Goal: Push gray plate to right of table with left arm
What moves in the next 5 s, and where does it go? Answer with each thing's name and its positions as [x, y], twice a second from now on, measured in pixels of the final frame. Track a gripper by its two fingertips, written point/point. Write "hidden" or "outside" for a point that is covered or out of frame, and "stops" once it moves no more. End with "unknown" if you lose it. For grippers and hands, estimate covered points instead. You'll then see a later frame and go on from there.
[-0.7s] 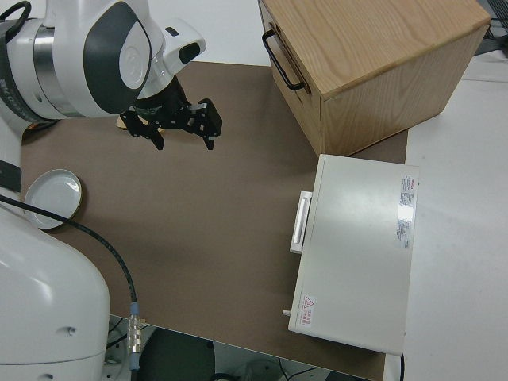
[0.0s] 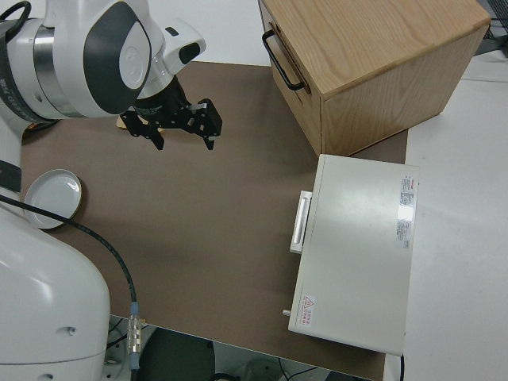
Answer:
gray plate: [52, 199] [52, 199] [52, 199] [52, 199] [52, 199] [53, 199] [55, 198] [62, 197] [85, 200] [109, 202] [127, 204]
left gripper: outside outside outside outside outside [41, 196]/[20, 204] [37, 197]/[26, 202] [39, 198]/[35, 201] [61, 204]/[58, 207] [83, 209]/[81, 213] [102, 212]/[99, 215]

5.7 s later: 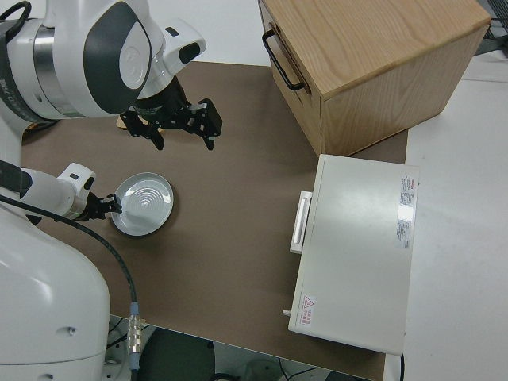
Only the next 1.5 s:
left gripper: [121, 210]/[116, 213] [88, 187]/[68, 190] [54, 163]/[21, 168] outside

